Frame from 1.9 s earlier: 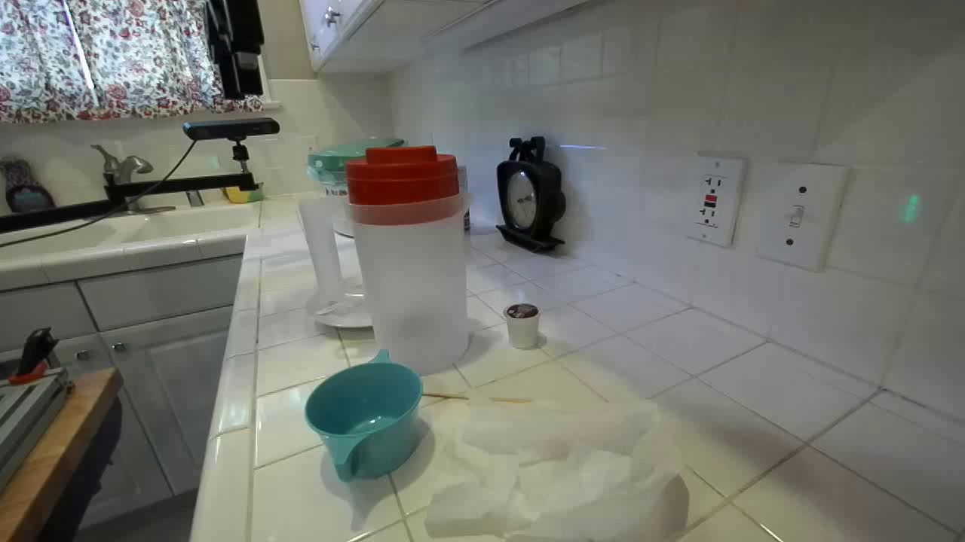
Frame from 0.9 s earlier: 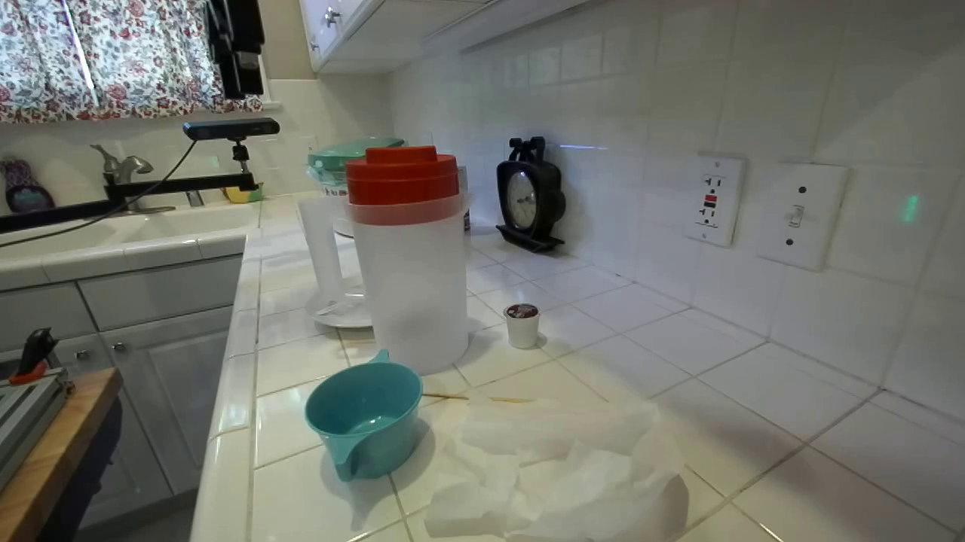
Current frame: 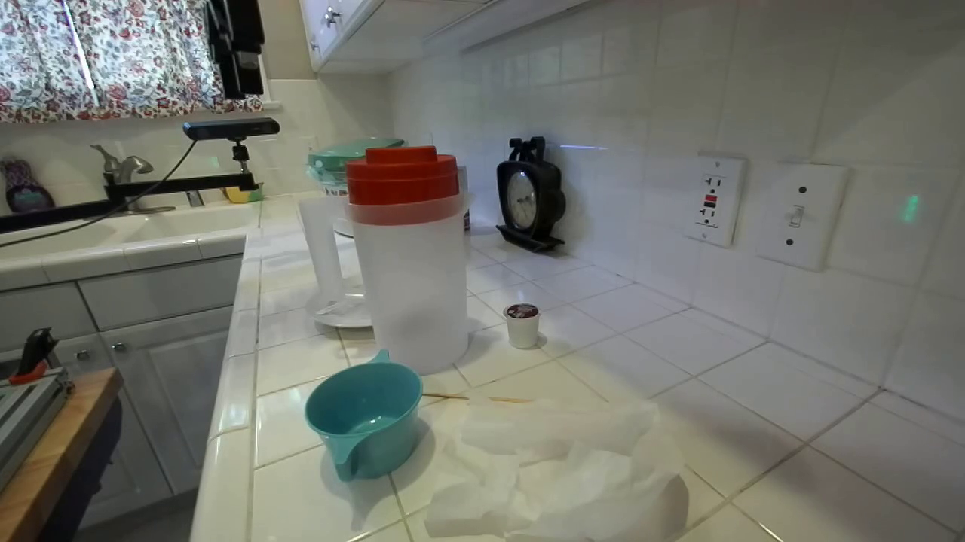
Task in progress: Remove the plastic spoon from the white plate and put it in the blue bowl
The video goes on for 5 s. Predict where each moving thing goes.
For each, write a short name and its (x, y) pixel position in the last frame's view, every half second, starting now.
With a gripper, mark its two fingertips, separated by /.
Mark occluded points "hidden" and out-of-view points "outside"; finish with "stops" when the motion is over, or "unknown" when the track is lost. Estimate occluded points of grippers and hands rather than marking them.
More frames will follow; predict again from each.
gripper: (253, 93)/(237, 99) (272, 116)/(254, 118) (303, 178)/(284, 174) (325, 225)/(301, 216) (344, 259)/(315, 249) (350, 272)/(319, 262) (350, 272)/(320, 262) (357, 281)/(327, 270) (369, 298)/(343, 287) (374, 302)/(355, 295) (368, 302)/(365, 301)

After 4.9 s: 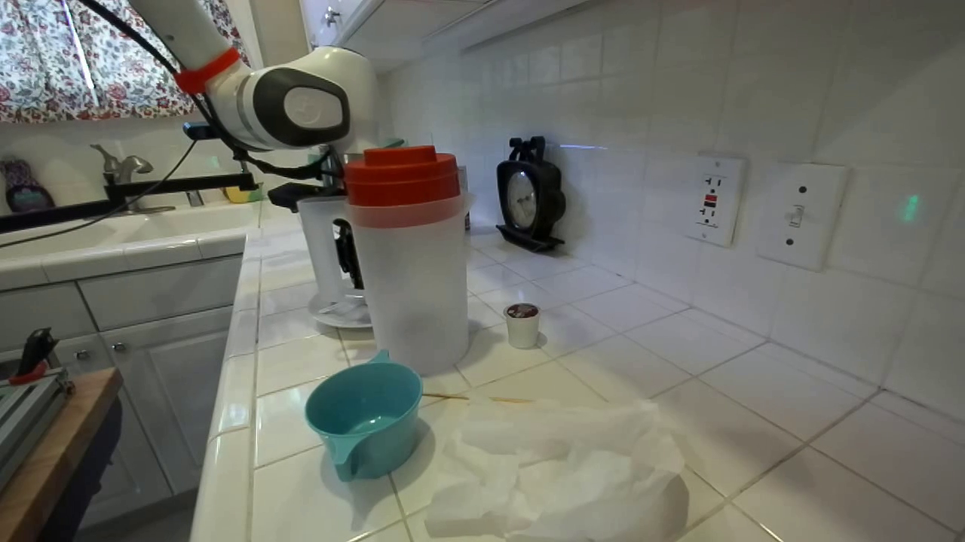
white plastic spoon: (354, 300) (352, 295) (314, 271) (275, 248) (217, 247) (181, 270) (158, 316) (172, 371) (203, 397) (236, 405) (273, 401)
gripper: (368, 302)/(365, 301) (367, 297)/(364, 296) (339, 274)/(335, 273) (286, 255)/(280, 254) (225, 255)/(219, 254) (192, 279)/(185, 277) (178, 329)/(171, 326) (194, 380)/(186, 376) (221, 406)/(213, 402) (258, 414)/(251, 409) (313, 399)/(304, 395)

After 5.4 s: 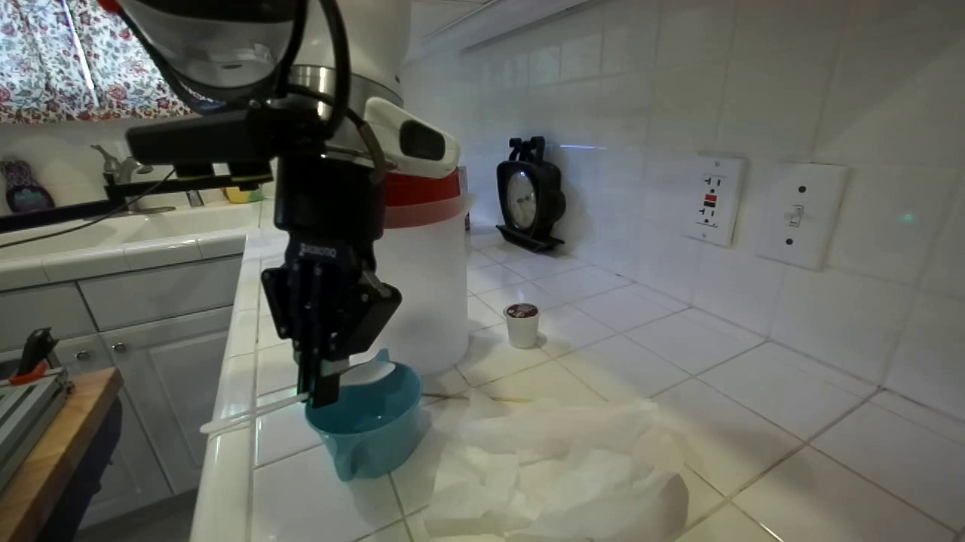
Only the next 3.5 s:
white plastic spoon: (303, 397) (290, 416) (296, 422) (310, 424) (323, 426) stops
gripper: (323, 406)/(315, 402) (312, 426)/(303, 422) (317, 431)/(309, 428) (339, 431)/(308, 421) (375, 407)/(301, 386) (330, 369)/(261, 349) (234, 329)/(207, 301) (203, 318)/(191, 289)

